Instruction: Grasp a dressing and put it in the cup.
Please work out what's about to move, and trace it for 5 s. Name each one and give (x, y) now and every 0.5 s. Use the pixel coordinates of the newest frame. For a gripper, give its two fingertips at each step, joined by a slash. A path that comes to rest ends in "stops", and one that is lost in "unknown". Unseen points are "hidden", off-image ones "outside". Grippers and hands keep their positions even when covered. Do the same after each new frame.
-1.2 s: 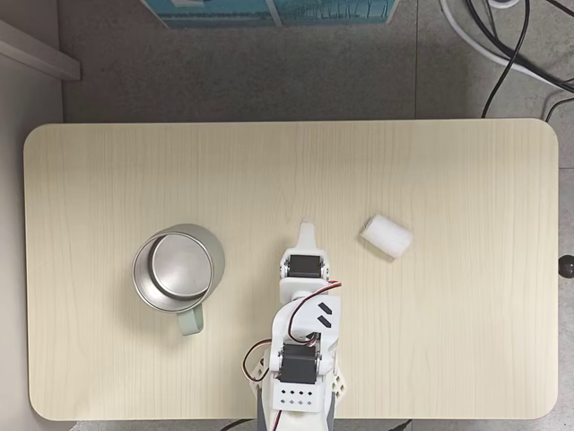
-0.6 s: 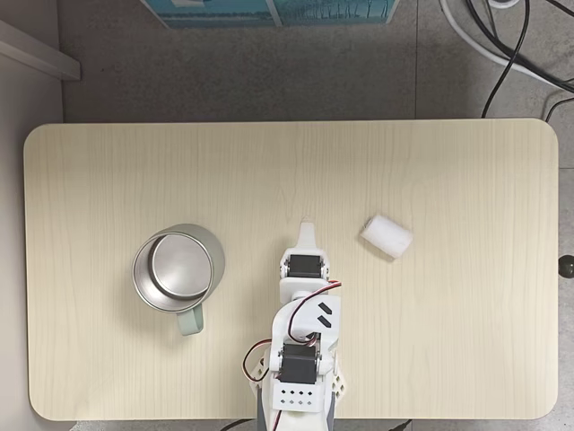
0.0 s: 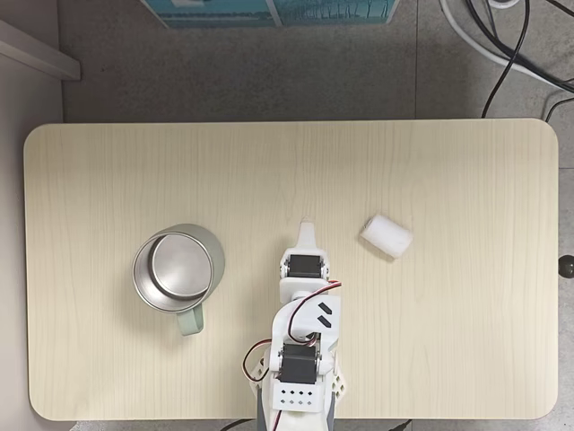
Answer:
white gauze roll: (387, 236) (387, 236) (387, 236) (387, 236) (387, 236) hidden hidden hidden (324, 251) (219, 254) (173, 266)
white robot gripper: (307, 223)/(307, 218) (308, 230)/(308, 232) (342, 226)/(342, 228) (382, 211)/(374, 233) (394, 218)/(380, 249) (395, 226)/(381, 254) (394, 232)/(382, 255) (387, 239)/(378, 259) (317, 241)/(317, 264) (206, 249)/(219, 269) (160, 266)/(179, 282)

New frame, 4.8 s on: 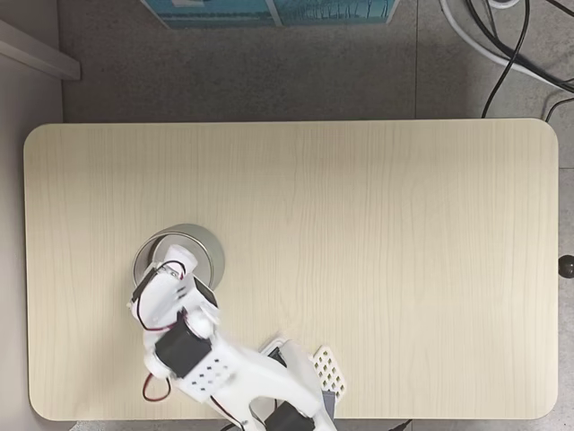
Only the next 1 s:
white robot gripper: (161, 267)/(180, 282) (158, 266)/(178, 281) (145, 265)/(178, 283)

